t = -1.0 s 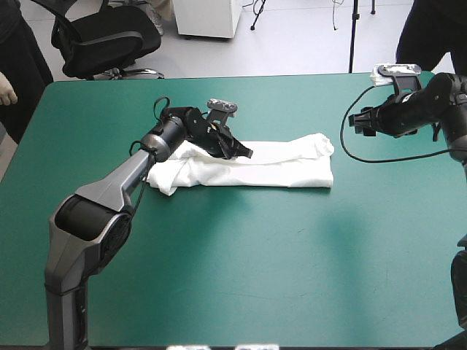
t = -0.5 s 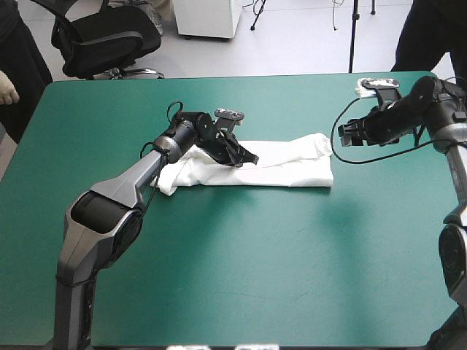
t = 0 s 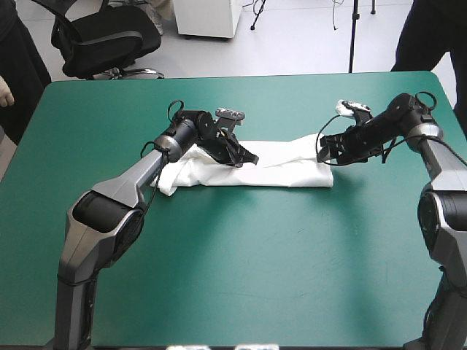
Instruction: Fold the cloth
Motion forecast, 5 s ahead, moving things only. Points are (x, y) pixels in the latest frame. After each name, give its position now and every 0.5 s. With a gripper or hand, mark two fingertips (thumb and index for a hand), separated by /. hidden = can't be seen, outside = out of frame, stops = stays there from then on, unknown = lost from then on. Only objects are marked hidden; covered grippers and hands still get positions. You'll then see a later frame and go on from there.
white cloth: (238, 163) (238, 163) (236, 163) (235, 158) (230, 151) (215, 150) (197, 154) (191, 159) stops
left gripper: (258, 158)/(256, 164) (258, 158)/(256, 164) (258, 158)/(256, 164) (258, 158)/(256, 164) (245, 153)/(243, 159) (171, 126)/(168, 134) (88, 109)/(85, 122) (84, 116)/(82, 130) (79, 120)/(77, 133) (81, 121)/(79, 135) (82, 119)/(80, 133)
right gripper: (319, 160)/(321, 144) (310, 163)/(313, 144) (307, 165)/(305, 146) (303, 147)/(303, 129) (294, 130)/(297, 116) (261, 125)/(262, 120) (210, 134)/(210, 130) (189, 140)/(189, 136) (220, 124)/(219, 118) (251, 118)/(250, 108) (231, 150)/(230, 136)
human hand: (13, 100)/(10, 105) (27, 88)/(25, 95) (30, 64)/(28, 71) outside outside (12, 74)/(11, 79) outside outside outside outside outside

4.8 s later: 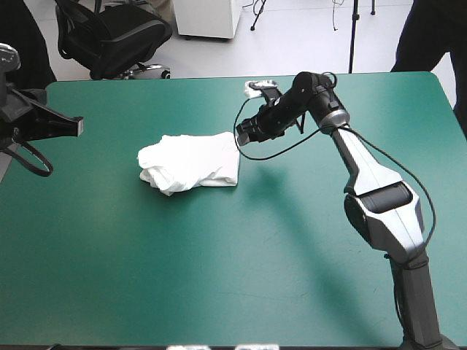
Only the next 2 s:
white cloth: (190, 162) (189, 162) (185, 163) (219, 156) (336, 168)
right gripper: (239, 143)/(237, 130) (220, 160)/(221, 145) (220, 162)/(217, 148) (254, 154)/(243, 142) (377, 175)/(356, 155)

